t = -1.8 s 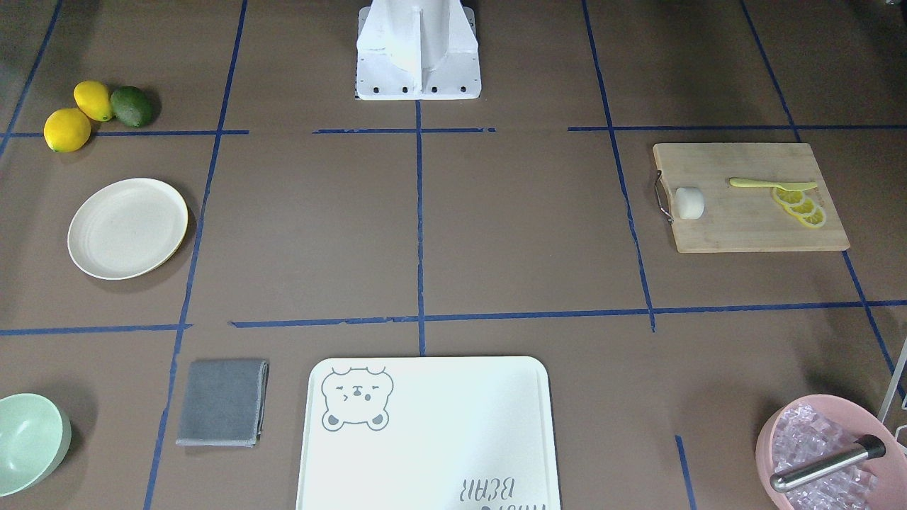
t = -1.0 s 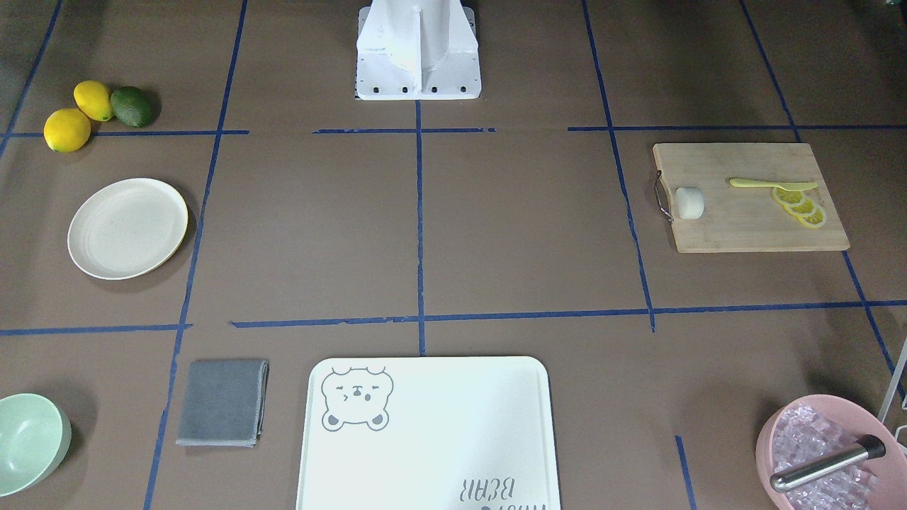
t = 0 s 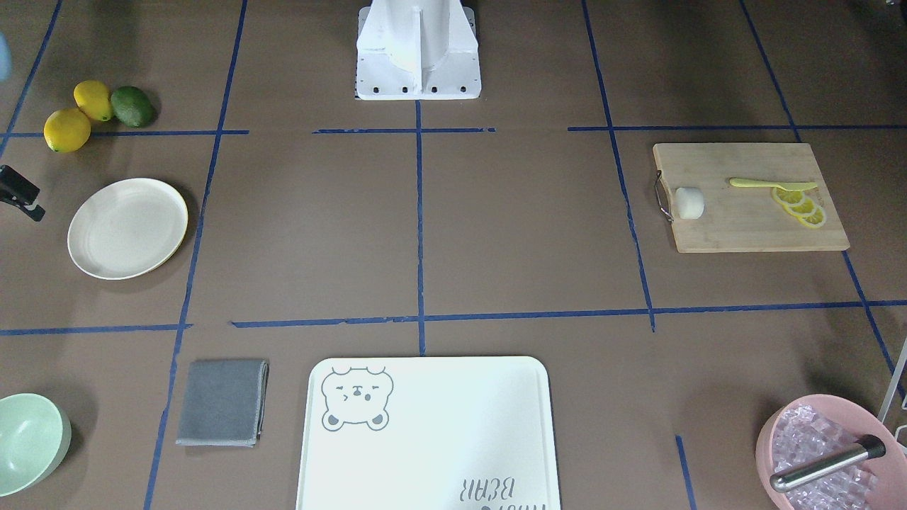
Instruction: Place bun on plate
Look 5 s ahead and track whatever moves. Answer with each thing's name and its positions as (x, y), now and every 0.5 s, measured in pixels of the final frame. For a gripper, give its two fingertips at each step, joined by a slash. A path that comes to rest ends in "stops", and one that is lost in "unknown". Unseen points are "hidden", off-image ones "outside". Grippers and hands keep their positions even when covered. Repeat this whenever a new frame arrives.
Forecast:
round white plate: (128, 228) (128, 228) (128, 228) (132, 226) (142, 222) (151, 218) (243, 225) (317, 227) (371, 226) (424, 224) (424, 227)
robot's right gripper: (39, 218)/outside (90, 218)/(41, 217) (102, 221)/(57, 221) (99, 225)/(68, 225) (86, 225)/(81, 225) (98, 217)/(95, 217) (173, 226)/(170, 227) (306, 225)/(304, 225) (372, 218)/(370, 218) (377, 218)/(375, 218) (382, 223)/(361, 222)

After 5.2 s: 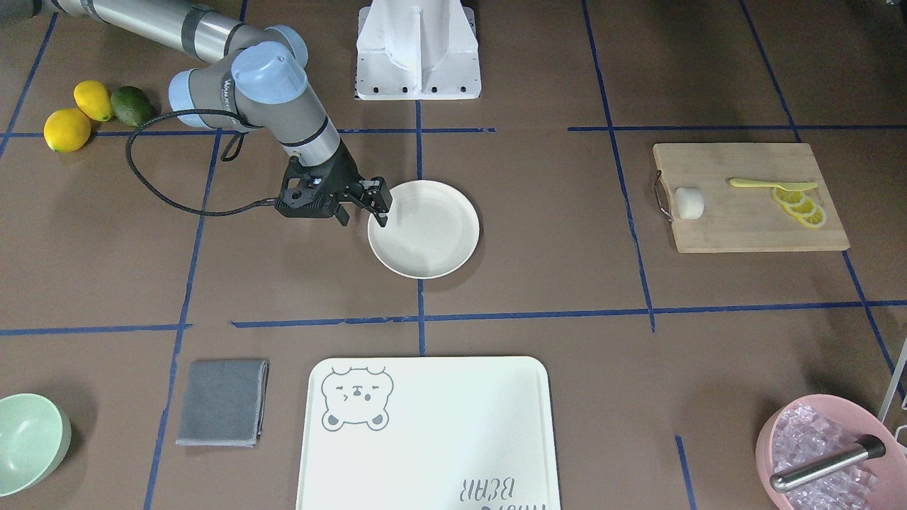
robot's left gripper: outside outside/(886, 162) (822, 172)/(770, 171) (751, 208)/(705, 210) (717, 210)/(674, 213) (718, 201)/(675, 204) (716, 197)/(674, 201) (710, 197)/(671, 200) (701, 200)/(678, 202) (695, 200)/(684, 201) (697, 186)/(692, 186)
robot's right gripper: (383, 225)/(351, 224) (357, 220)/(307, 218) (256, 223)/(195, 226) (106, 223)/(37, 234) (27, 210)/outside (18, 209)/outside (18, 209)/outside (17, 209)/outside (16, 209)/outside (16, 209)/outside outside

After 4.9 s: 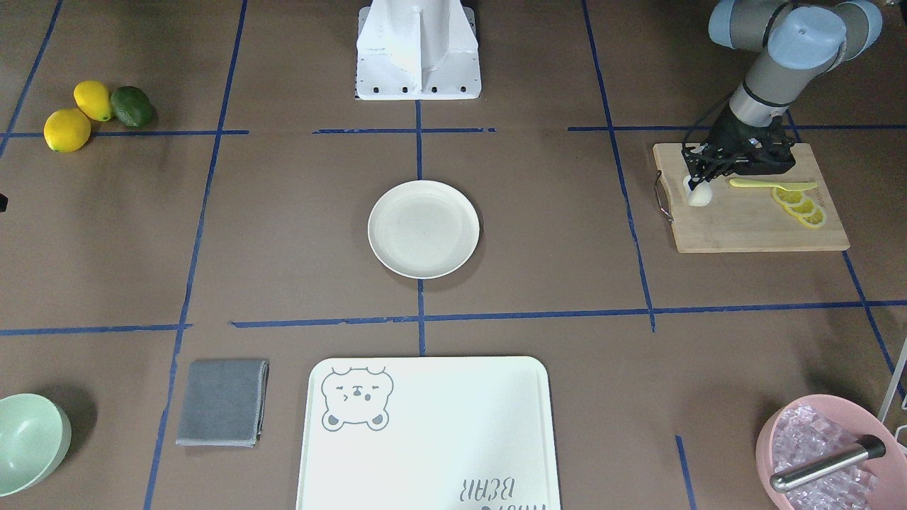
small white bun: (697, 191) (642, 188) (565, 189) (458, 200) (428, 218) stops
robot's left gripper: (696, 189)/(692, 189) (674, 180)/(669, 181) (563, 181)/(557, 182) (450, 193)/(445, 194) (422, 216)/(416, 217) (428, 218)/(411, 220) (438, 214)/(402, 221) (460, 216)/(410, 221) (598, 225)/(543, 225) (777, 238)/(718, 229) outside/(883, 212)
robot's right gripper: (4, 207)/outside outside outside outside outside outside outside outside outside outside outside

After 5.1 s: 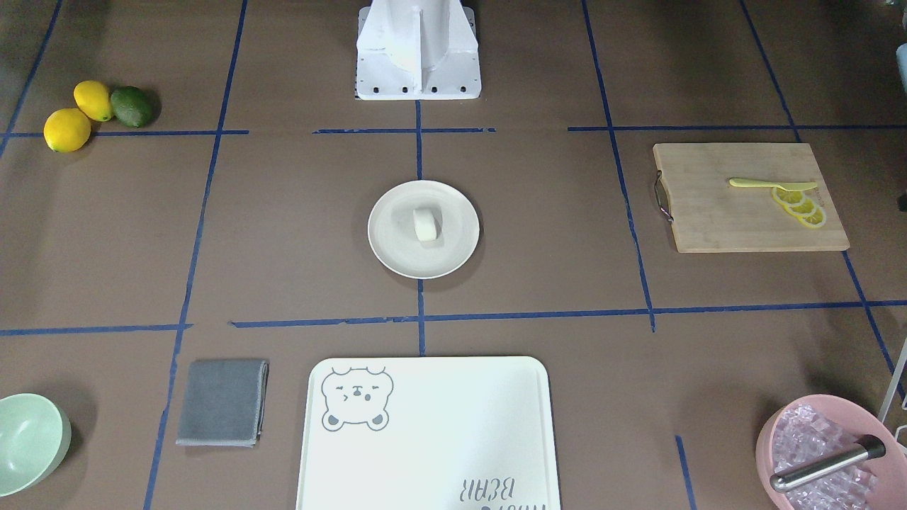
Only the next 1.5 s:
robot's left gripper: outside/(898, 208) outside outside outside

